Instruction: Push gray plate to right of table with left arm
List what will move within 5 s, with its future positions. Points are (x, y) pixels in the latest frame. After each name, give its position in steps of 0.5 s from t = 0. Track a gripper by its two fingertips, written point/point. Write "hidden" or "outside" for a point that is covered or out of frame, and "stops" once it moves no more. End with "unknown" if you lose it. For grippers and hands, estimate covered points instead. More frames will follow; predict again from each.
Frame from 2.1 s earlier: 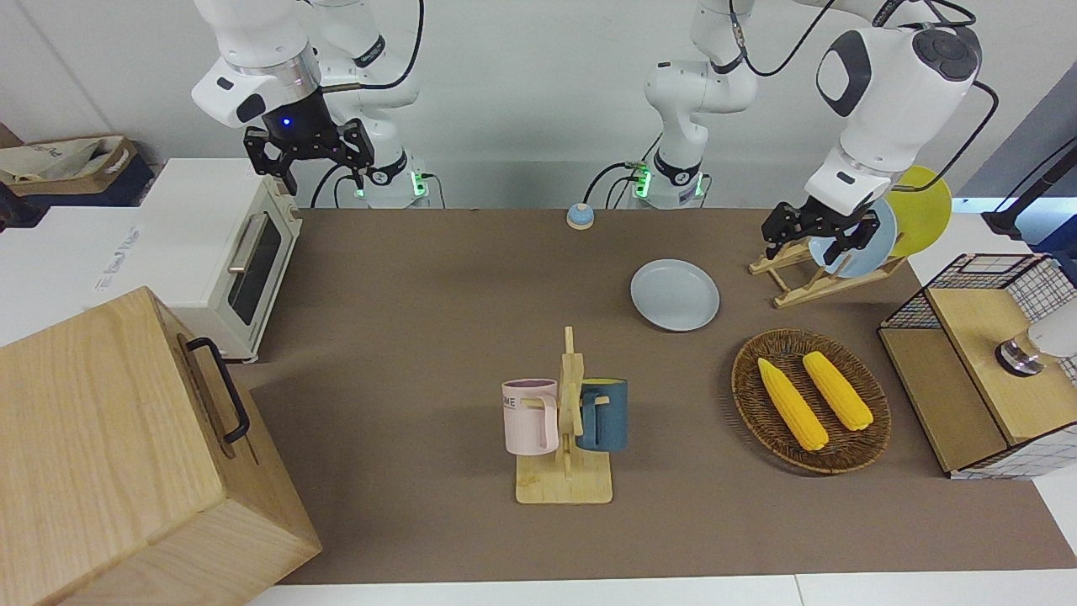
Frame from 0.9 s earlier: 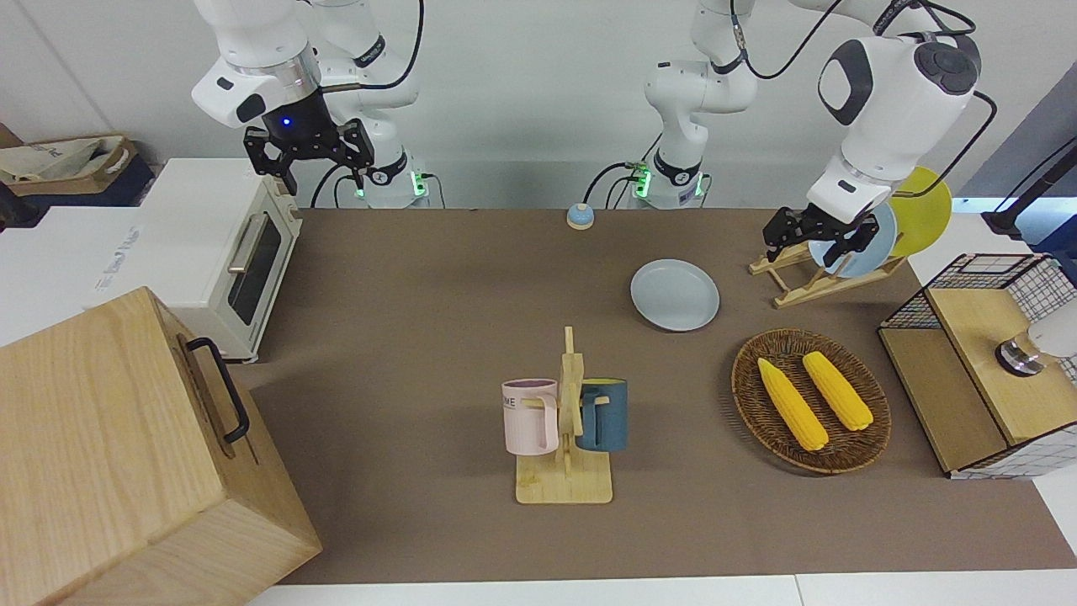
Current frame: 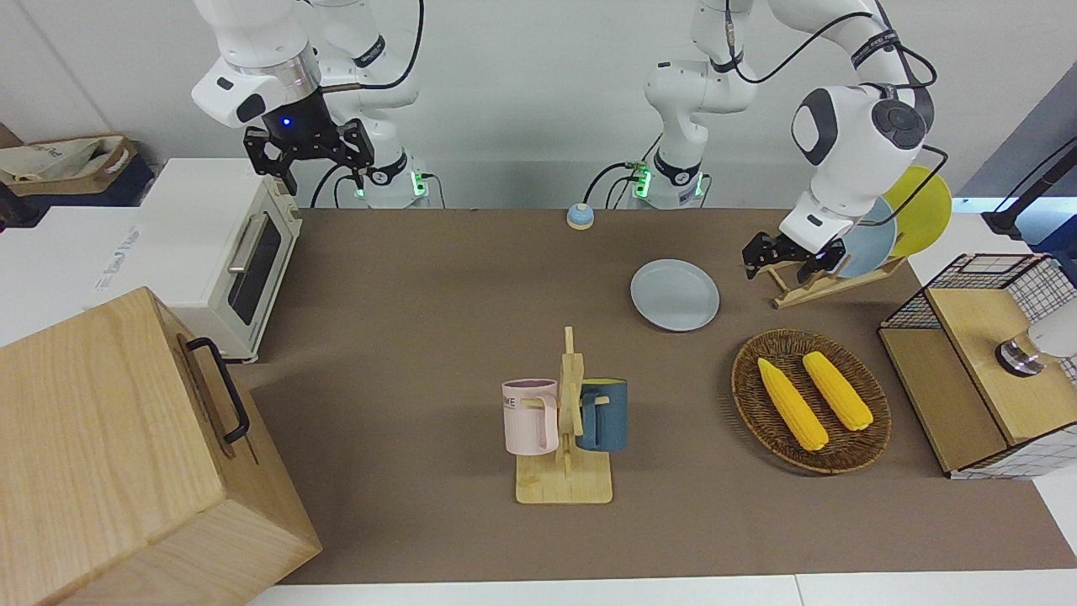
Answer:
gray plate: (675, 295) (675, 295) (675, 295) (675, 295) (675, 295) (675, 295) (672, 295) (660, 297) (648, 299) (628, 298) (613, 297)
robot's left gripper: (751, 274)/(798, 277) (732, 282)/(776, 285) (720, 290)/(761, 292) (709, 295)/(749, 297) (704, 296)/(739, 297) (702, 298)/(730, 298) (711, 300)/(719, 299) (714, 299)/(715, 299) (690, 297)/(691, 297) (663, 294)/(664, 294) (652, 292)/(653, 292)

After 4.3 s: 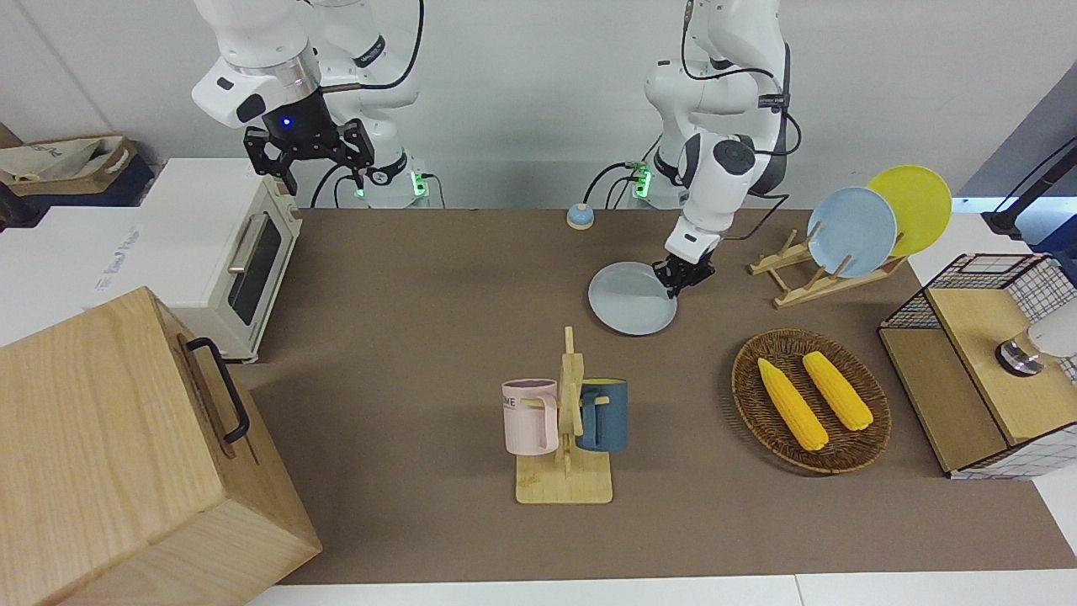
gray plate: (633, 298) (618, 297) (603, 296) (577, 294) (552, 294) (534, 299) (515, 301) (495, 303) (476, 304) (459, 305) (447, 305)
robot's left gripper: (670, 295)/(671, 295) (655, 292)/(656, 292) (643, 290)/(644, 290) (615, 286)/(617, 285) (588, 285)/(589, 285) (570, 288)/(572, 288) (550, 288)/(551, 287) (531, 289)/(532, 289) (512, 291)/(514, 290) (495, 290)/(496, 290) (484, 290)/(486, 290)

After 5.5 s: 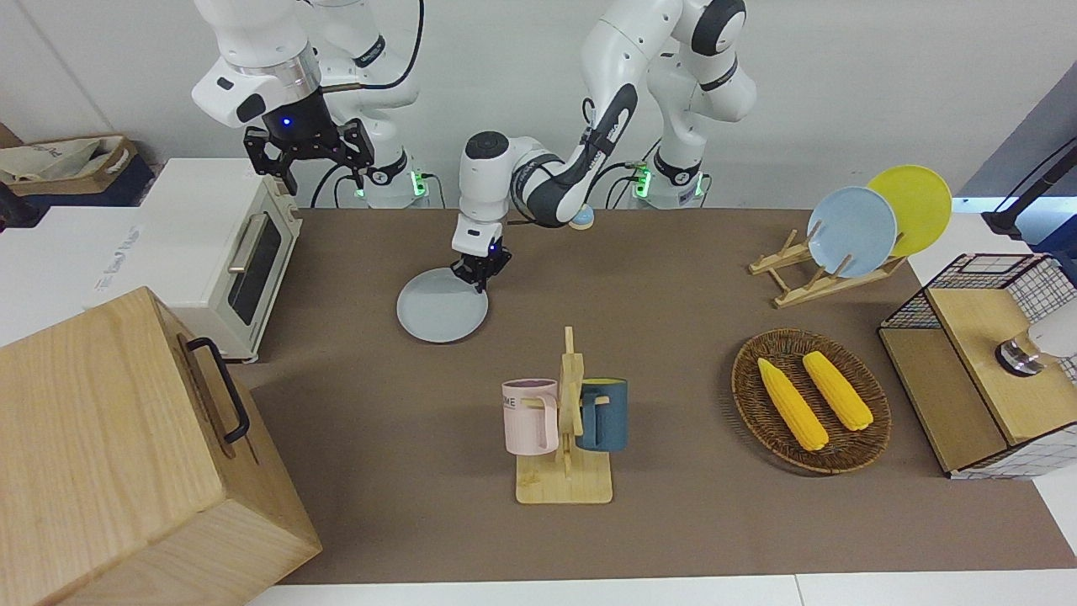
robot's left gripper: (479, 290)/(480, 289) (472, 292)/(481, 289) (466, 293)/(487, 285) (461, 294)/(498, 280) (487, 298)/(527, 280) (548, 302)/(592, 285) (651, 302)/(700, 289) (737, 299)/(789, 291) (794, 295)/(844, 291) (802, 285)/(852, 282) (788, 268)/(841, 265)

